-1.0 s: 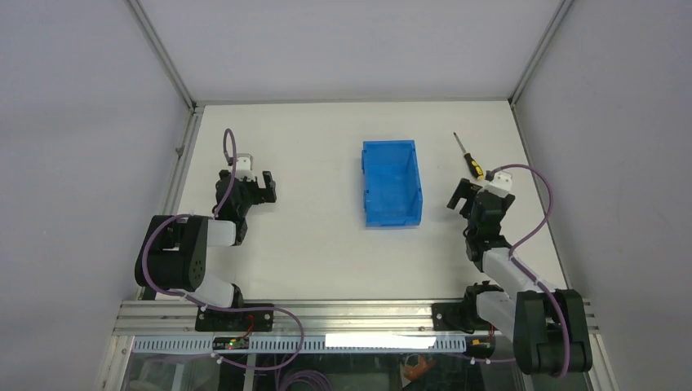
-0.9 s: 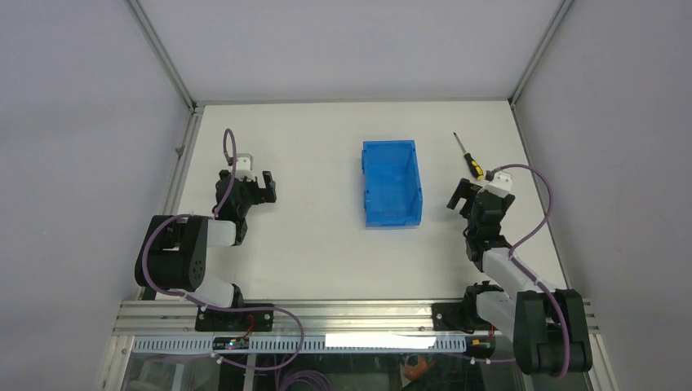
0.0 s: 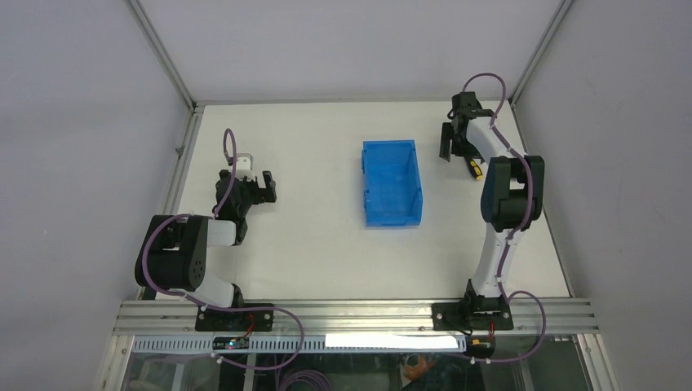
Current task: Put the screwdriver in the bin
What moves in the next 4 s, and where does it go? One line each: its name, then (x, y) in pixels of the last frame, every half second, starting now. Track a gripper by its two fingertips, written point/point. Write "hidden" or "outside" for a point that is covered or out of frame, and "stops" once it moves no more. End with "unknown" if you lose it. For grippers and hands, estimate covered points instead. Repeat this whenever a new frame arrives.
black and yellow screwdriver: (468, 157) (474, 157) (476, 158) (472, 146) (403, 172) (390, 191) stops
robot's right gripper: (452, 159)/(481, 161) (463, 165)/(486, 165) (474, 166)/(476, 166) (470, 156)/(474, 157) (400, 183)/(405, 183) (390, 194)/(394, 192) (386, 200)/(397, 195) (387, 176)/(417, 170) (469, 165)/(503, 175)

